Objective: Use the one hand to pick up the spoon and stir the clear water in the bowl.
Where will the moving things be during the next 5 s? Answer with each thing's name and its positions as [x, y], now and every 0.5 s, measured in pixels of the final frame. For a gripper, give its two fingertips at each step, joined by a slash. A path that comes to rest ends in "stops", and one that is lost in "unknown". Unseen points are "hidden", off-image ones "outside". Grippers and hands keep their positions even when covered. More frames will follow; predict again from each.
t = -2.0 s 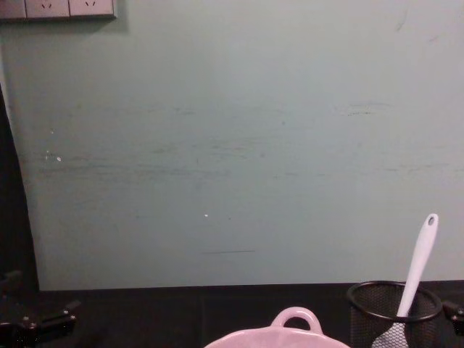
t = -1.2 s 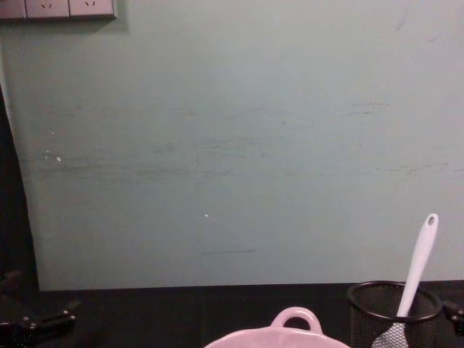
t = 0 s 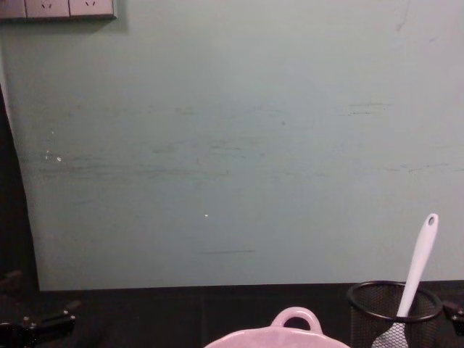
white silicone spatula: [407, 297] [407, 297] [407, 297] [407, 297] [407, 297] [407, 297] [407, 297] [407, 297] [407, 297] [407, 289] [405, 254]
robot's right gripper: [451, 309]/outside [451, 309]/outside [451, 309]/outside [451, 309]/outside outside [462, 269]/outside [433, 231]/outside [406, 222]/[435, 256] [408, 228]/[425, 247] [423, 227]/[427, 232] [414, 173]/[420, 175]

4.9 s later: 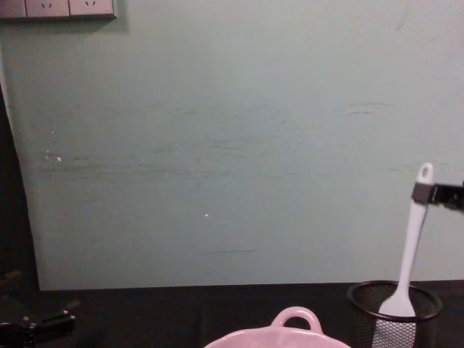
white silicone spatula: [407, 267] [398, 205] [396, 188] [397, 189] [397, 189] [387, 187] [302, 225] [256, 261] [237, 294] [249, 301] [287, 288]
robot's right gripper: [418, 189]/[423, 190] [399, 125]/[404, 125] [395, 111]/[401, 110] [396, 111]/[401, 110] [396, 112]/[401, 111] [386, 110]/[391, 109] [283, 128]/[288, 128] [254, 193]/[260, 190] [234, 213]/[241, 210] [236, 221]/[242, 219] [296, 208]/[302, 206]

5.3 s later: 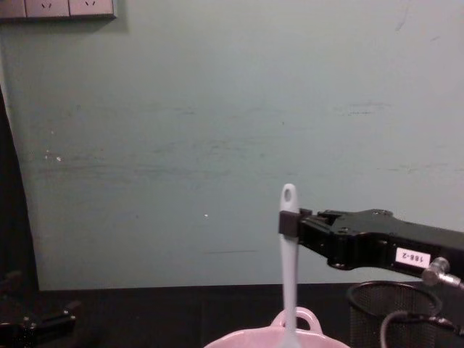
white silicone spatula: [290, 299] [233, 300] [261, 289] [293, 287] [264, 289] [236, 287] [275, 275] [302, 287] [257, 307] [255, 298] [290, 292]
robot's right gripper: [283, 221]/[289, 218] [230, 217]/[236, 215] [257, 215]/[263, 213] [297, 206]/[304, 204] [245, 222]/[252, 219] [227, 208]/[234, 206] [277, 202]/[283, 200] [303, 214]/[309, 212] [244, 225]/[251, 222] [243, 223]/[250, 221] [299, 211]/[305, 209]

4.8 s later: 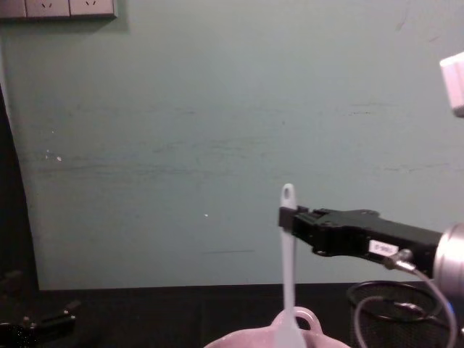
white silicone spatula: [289, 286] [291, 301] [262, 313] [262, 299] [302, 286] [268, 319] [275, 305] [282, 291] [296, 298] [258, 319] [244, 305]
robot's right gripper: [285, 214]/[291, 213] [284, 223]/[291, 220] [237, 234]/[244, 231] [257, 223]/[264, 221] [296, 212]/[303, 210] [261, 233]/[268, 230] [228, 233]/[235, 230] [266, 219]/[273, 217] [296, 220]/[303, 218] [243, 237]/[250, 234] [227, 226]/[234, 224]

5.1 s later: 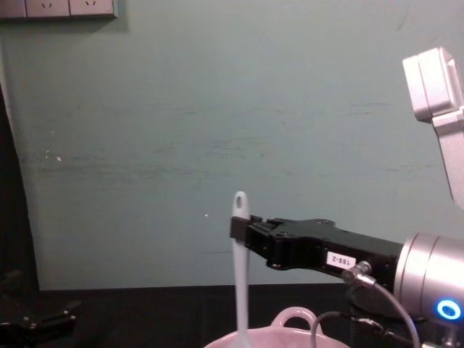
white silicone spatula: [241, 302] [237, 304] [232, 305] [228, 307] [245, 249] [280, 186] [324, 181] [372, 189] [384, 216] [387, 248] [391, 281]
robot's right gripper: [235, 225]/[242, 223] [296, 217]/[302, 215] [279, 223]/[286, 221] [221, 221]/[228, 218] [242, 159]/[250, 157] [283, 99]/[289, 98] [329, 74]/[335, 73] [379, 108]/[385, 107] [389, 158]/[395, 157] [394, 195]/[399, 195] [396, 207]/[401, 208]

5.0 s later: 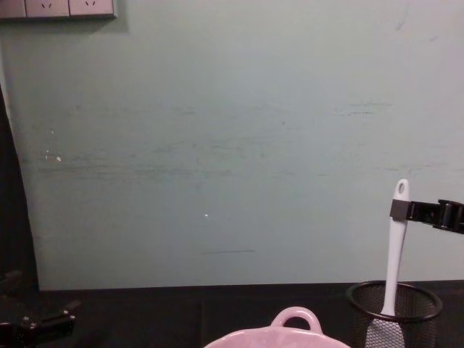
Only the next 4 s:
white silicone spatula: [391, 281] [391, 284] [398, 289] [405, 293] stops
robot's right gripper: [396, 207]/[401, 208] [396, 213]/[402, 215] [399, 232]/[417, 238] [405, 247]/[440, 258] [452, 254]/outside [461, 288]/outside [452, 306]/outside stops

